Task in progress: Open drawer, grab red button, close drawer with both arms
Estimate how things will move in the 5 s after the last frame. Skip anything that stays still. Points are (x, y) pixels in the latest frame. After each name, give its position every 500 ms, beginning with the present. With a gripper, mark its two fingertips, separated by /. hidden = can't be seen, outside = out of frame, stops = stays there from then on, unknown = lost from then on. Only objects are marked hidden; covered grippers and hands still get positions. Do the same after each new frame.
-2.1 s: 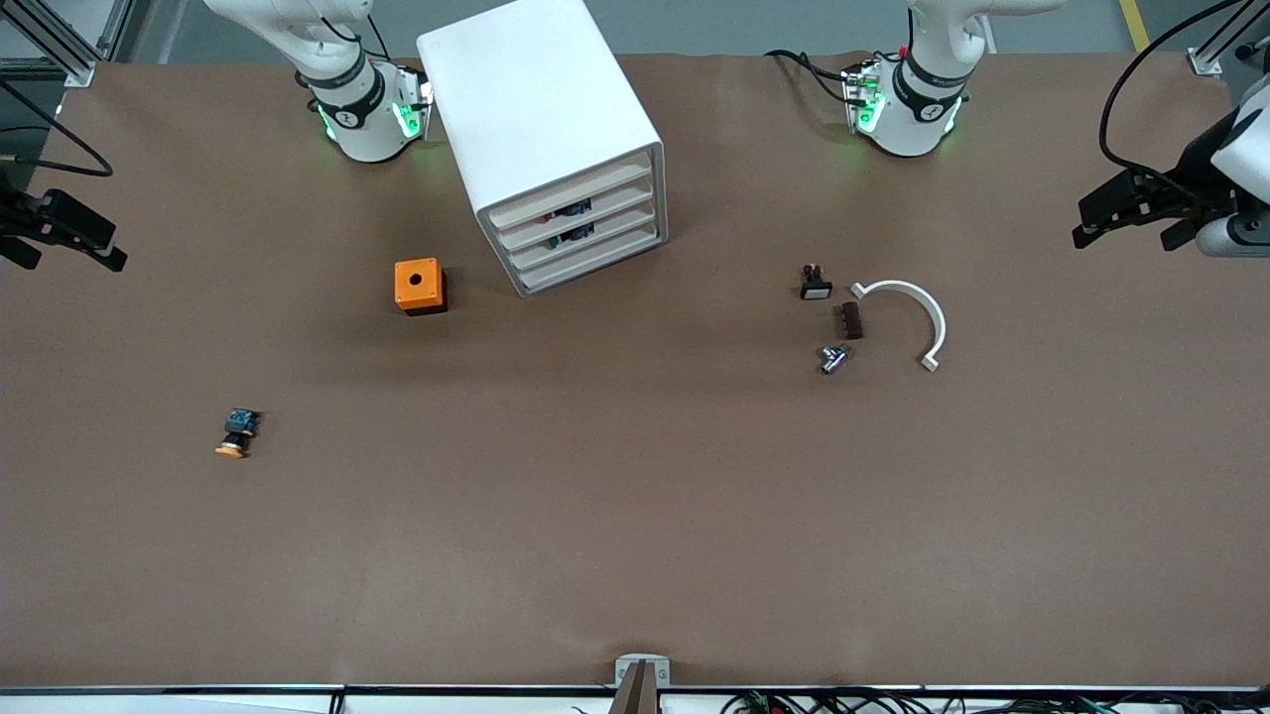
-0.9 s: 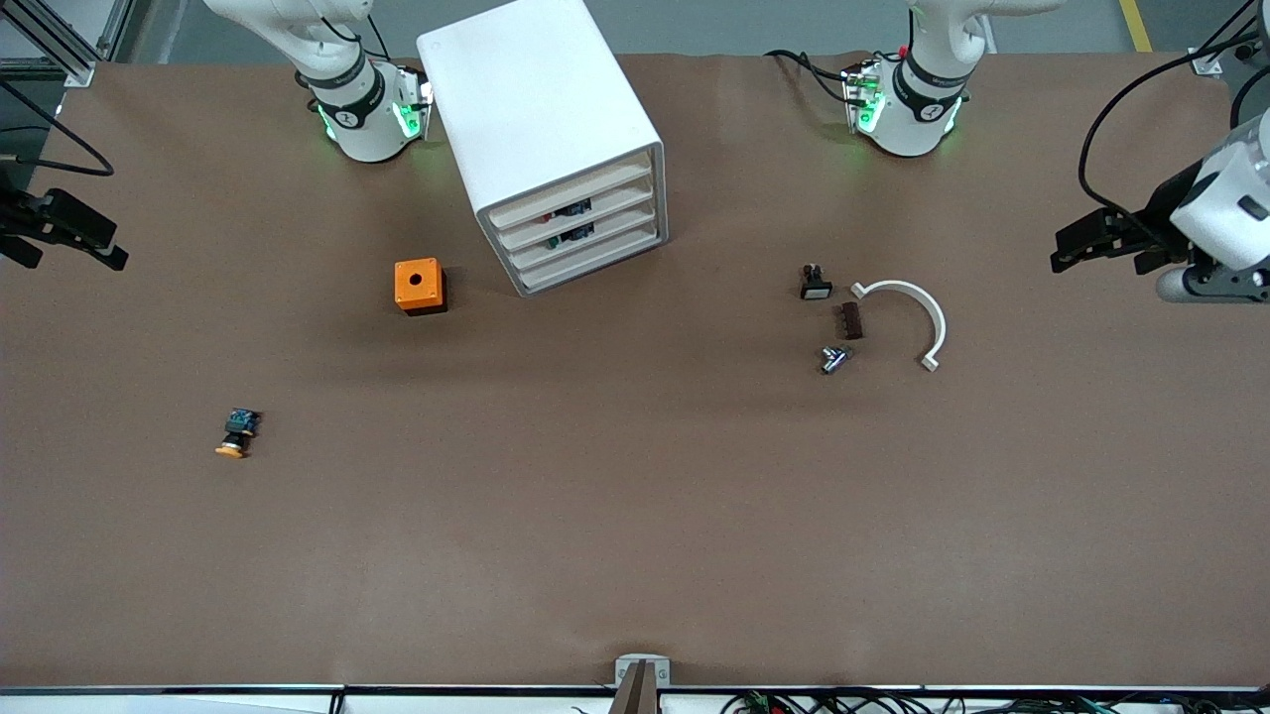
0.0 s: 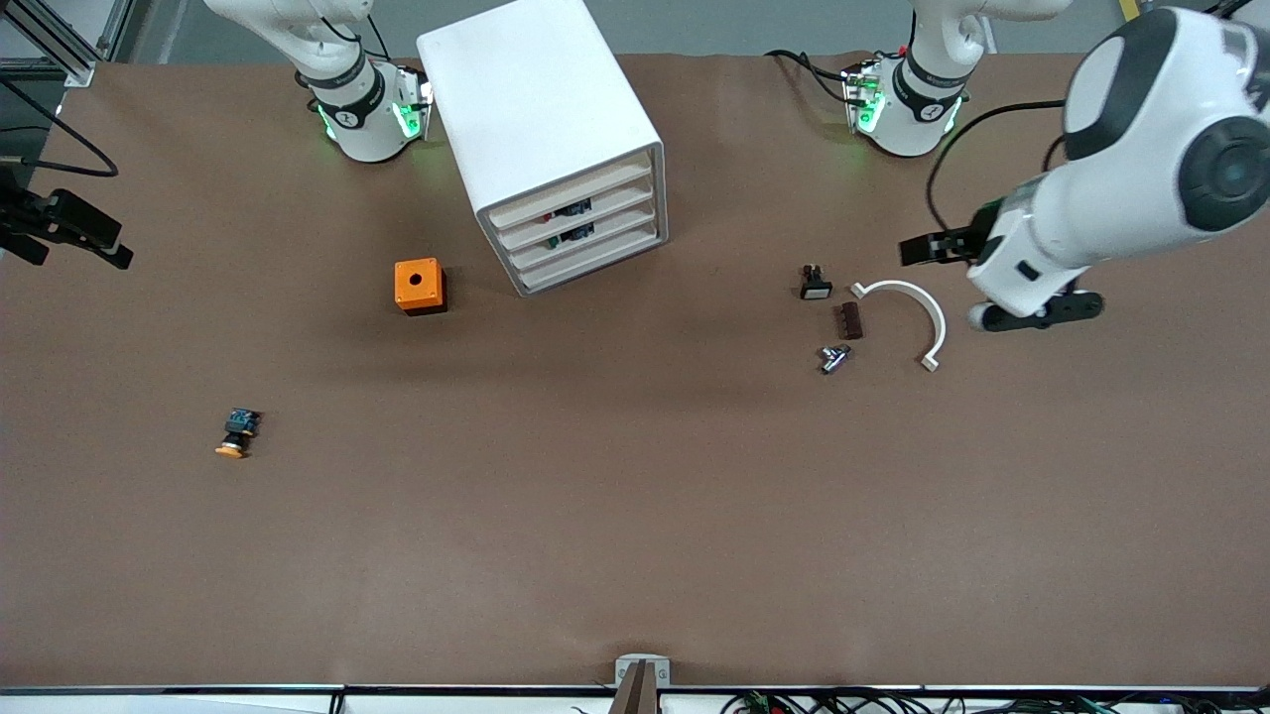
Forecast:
white drawer: (554, 163) (554, 163) (554, 163) (554, 163) (554, 163) (554, 163) (554, 163) (554, 164) (559, 177) (573, 210) (586, 241)
red push button: (568, 208) (568, 208) (568, 208) (568, 208) (568, 208) (568, 208) (568, 208) (568, 210) (572, 222) (585, 256) (600, 287)
robot's left gripper: (904, 257)/(971, 247) (780, 264)/(831, 222) (703, 269)/(735, 219) (674, 278)/(686, 232) (650, 252)/(654, 216) (618, 205)/(621, 181) (617, 191)/(619, 179) (618, 190)/(619, 184) (622, 202)/(622, 198) (635, 244)/(635, 239) (650, 279)/(650, 272)
robot's right gripper: (49, 258)/(127, 262) (69, 257)/(144, 265) (128, 247)/(197, 266) (176, 232)/(234, 263) (196, 224)/(249, 261) (211, 221)/(262, 260) (253, 212)/(297, 257) (310, 210)/(351, 259) (372, 213)/(409, 264) (436, 215)/(471, 267) (505, 225)/(537, 275)

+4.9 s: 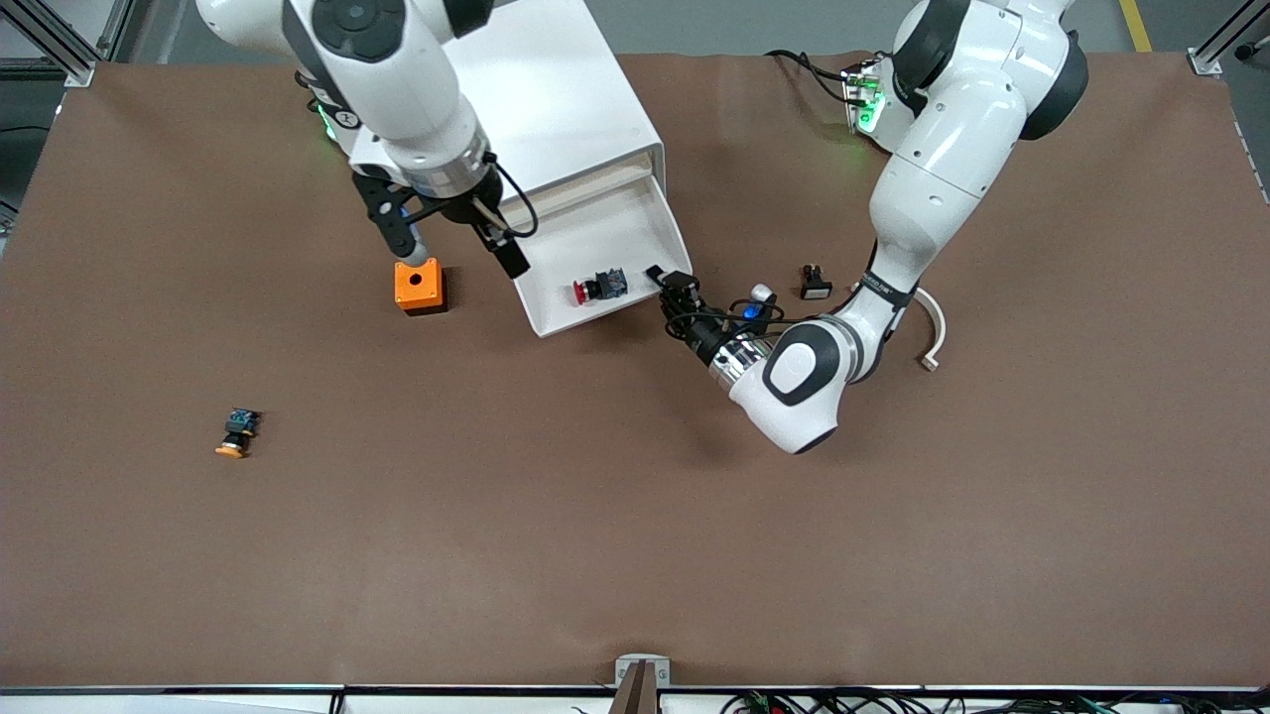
red push button: (599, 286) (601, 290) (601, 292) (601, 292) (600, 292) (579, 308) (550, 324) (450, 352) (359, 394) (326, 418) (294, 442)
robot's left gripper: (648, 274)/(648, 268) (649, 288)/(649, 276) (648, 320)/(658, 279) (650, 333)/(675, 284) (679, 360)/(716, 312) (699, 398)/(741, 358) (695, 413)/(741, 380) (689, 416)/(739, 387) (651, 394)/(702, 369) (618, 355)/(668, 333) (600, 333)/(649, 310)
robot's right gripper: (485, 220)/(518, 271) (544, 243)/(576, 291) (577, 257)/(607, 302) (594, 260)/(623, 302) (593, 267)/(620, 303) (598, 284)/(611, 302) (555, 308)/(572, 326) (448, 332)/(472, 347) (349, 373)/(376, 382) (298, 416)/(324, 421) (286, 432)/(310, 434)

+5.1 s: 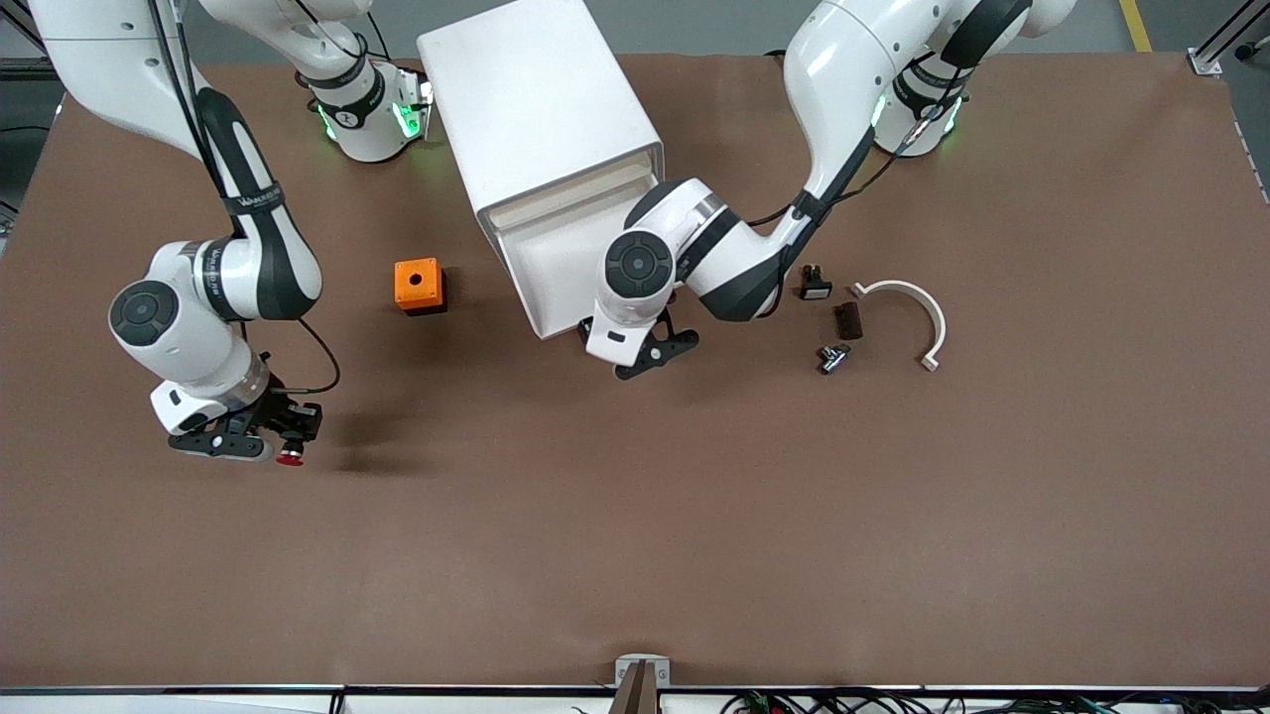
white drawer: (587, 244) (577, 217) (564, 188) (554, 163) stops
robot's left gripper: (599, 331)/(647, 307) (584, 303)/(631, 278) (567, 277)/(613, 250) (554, 255)/(598, 229) (551, 252)/(596, 225) (559, 277)/(603, 248) (619, 323)/(672, 292) (784, 302)/(849, 280) (944, 275)/(1014, 268) (1078, 241)/(1148, 241) (1065, 247)/(1137, 248)
robot's right gripper: (286, 431)/(309, 434) (265, 431)/(288, 432) (276, 429)/(300, 431) (267, 429)/(317, 431) (227, 415)/(284, 417) (201, 383)/(265, 383) (143, 357)/(215, 357) (88, 342)/(169, 343) (66, 329)/(151, 331) (46, 304)/(133, 308) (38, 301)/(127, 306)

